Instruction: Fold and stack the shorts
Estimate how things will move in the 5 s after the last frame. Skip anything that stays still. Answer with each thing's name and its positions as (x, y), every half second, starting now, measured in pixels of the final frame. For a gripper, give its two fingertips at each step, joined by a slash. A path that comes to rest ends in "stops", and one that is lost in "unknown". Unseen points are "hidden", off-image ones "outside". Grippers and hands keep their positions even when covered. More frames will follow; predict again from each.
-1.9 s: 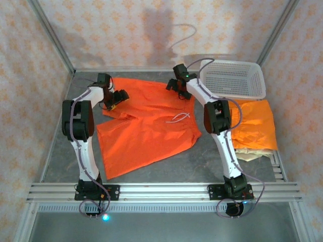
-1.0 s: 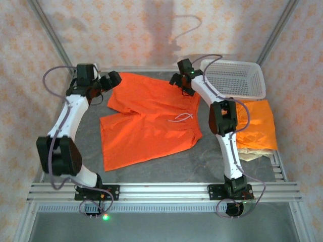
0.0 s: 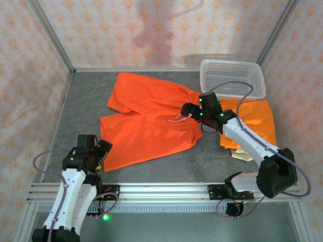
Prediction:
red-orange shorts: (149, 120) (149, 120) (148, 120) (148, 120) (148, 120) (148, 120) (148, 119) (148, 118) (148, 108) (146, 109) (144, 110)
robot's left gripper: (99, 164)/(109, 147) (101, 171)/(107, 157) (102, 172)/(108, 162) (104, 171)/(107, 167) (105, 156)/(105, 156) (105, 155)/(105, 155) (105, 154)/(105, 154) (104, 153)/(104, 153) (92, 128)/(92, 128) (78, 107)/(78, 107) (86, 99)/(86, 99)
robot's right gripper: (185, 110)/(200, 116) (187, 113)/(203, 120) (188, 113)/(203, 120) (188, 115)/(203, 121) (190, 125)/(204, 133) (195, 133)/(204, 141) (195, 135)/(200, 141) (196, 138)/(197, 139) (197, 122)/(197, 122) (198, 116)/(198, 116) (198, 118)/(198, 118)

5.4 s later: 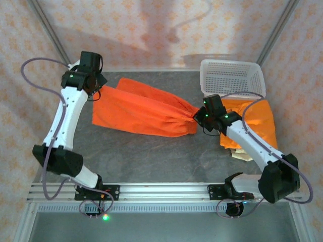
red-orange shorts: (143, 110) (145, 109) (147, 108) (148, 107) (148, 107) (148, 110) (146, 118) (145, 129) stops
robot's left gripper: (94, 84)/(94, 84) (103, 76)/(103, 76) (112, 77)/(112, 76) (101, 70)/(113, 57) (117, 93)/(128, 81) (122, 110)/(133, 100) (115, 128)/(127, 118) (109, 126)/(121, 115) (114, 136)/(126, 126) (114, 135)/(125, 125) (111, 128)/(122, 117)
robot's right gripper: (197, 118)/(197, 118) (197, 114)/(197, 114) (197, 111)/(198, 113) (204, 88)/(212, 104) (178, 96)/(189, 108) (178, 103)/(189, 114) (180, 117)/(192, 128) (181, 108)/(194, 118) (174, 107)/(187, 117) (176, 107)/(187, 117) (177, 101)/(189, 112)

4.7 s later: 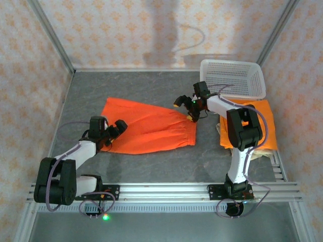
red-orange shorts: (144, 128) (144, 128) (144, 128) (144, 129) (144, 129) (144, 129) (144, 129) (144, 129) (161, 127) (178, 126) (179, 123)
robot's left gripper: (114, 136)/(125, 126) (110, 119)/(121, 109) (112, 134)/(124, 123) (108, 138)/(119, 127) (107, 126)/(118, 116) (112, 129)/(123, 119) stops
robot's right gripper: (176, 106)/(187, 117) (176, 99)/(188, 109) (173, 125)/(185, 134) (174, 131)/(187, 140) (183, 120)/(200, 124) (188, 127)/(199, 130) (185, 131)/(194, 134) (189, 132)/(190, 132) (198, 126)/(199, 126) (219, 107)/(220, 106) (222, 95)/(223, 95)

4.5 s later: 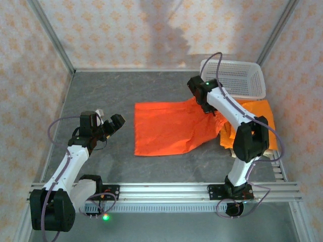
red-orange shorts: (178, 126) (179, 123) (180, 119) (179, 120) (177, 121) (176, 121) (172, 123) (169, 124) stops
robot's left gripper: (112, 130)/(123, 120) (112, 130)/(123, 120) (112, 131)/(123, 121) (131, 126)/(133, 124) (149, 129)/(149, 129) (149, 134)/(149, 134) (149, 136)/(149, 136) (151, 135)/(151, 135) (152, 135)/(152, 135) (142, 131)/(148, 129) (143, 111)/(151, 108)
robot's right gripper: (219, 107)/(220, 107) (222, 95)/(223, 95) (199, 92)/(200, 91) (195, 93)/(196, 92) (196, 94)/(197, 94) (196, 96)/(197, 95) (184, 98)/(184, 97) (170, 111)/(171, 111) (159, 121)/(163, 119) (155, 110)/(171, 108) (160, 127)/(175, 127)

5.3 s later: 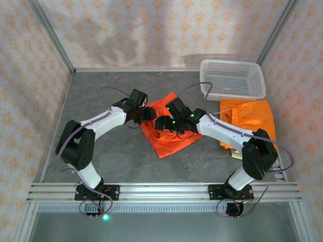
red-orange shorts: (171, 126) (171, 126) (170, 125) (167, 126) (161, 131) (161, 132) (162, 132) (163, 132) stops
robot's left gripper: (148, 118)/(154, 116) (149, 121)/(152, 120) (149, 123)/(149, 123) (146, 108)/(146, 108) (135, 133)/(135, 133) (133, 130)/(138, 129) (134, 119)/(147, 113) (142, 127)/(154, 120) (137, 116)/(149, 110) (145, 137)/(158, 133) (145, 145)/(158, 141)
robot's right gripper: (158, 126)/(172, 129) (158, 136)/(166, 137) (162, 139)/(162, 139) (159, 129)/(159, 129) (148, 153)/(149, 153) (143, 157)/(150, 156) (157, 126)/(171, 130) (168, 138)/(181, 145) (167, 128)/(180, 136) (158, 102)/(170, 110) (159, 105)/(171, 113)

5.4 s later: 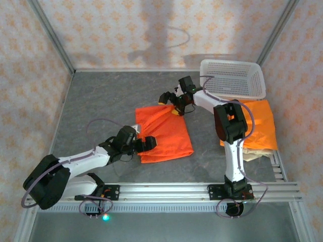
red-orange shorts: (163, 135) (162, 134) (162, 134) (162, 133) (163, 133) (163, 133) (163, 132) (173, 128) (194, 123) (216, 120) (223, 118)
robot's left gripper: (141, 145)/(155, 142) (146, 128)/(160, 125) (144, 135)/(158, 130) (144, 134)/(158, 130) (145, 133)/(158, 129) (145, 133)/(158, 129) (145, 133)/(158, 129) (141, 130)/(155, 126) stops
robot's right gripper: (160, 104)/(172, 112) (175, 101)/(190, 104) (181, 120)/(195, 122) (178, 126)/(189, 129) (176, 126)/(184, 130) (175, 127)/(181, 130) (174, 128)/(178, 130) (182, 129)/(182, 129) (208, 114)/(208, 114) (226, 106)/(227, 106) (233, 97)/(233, 97)

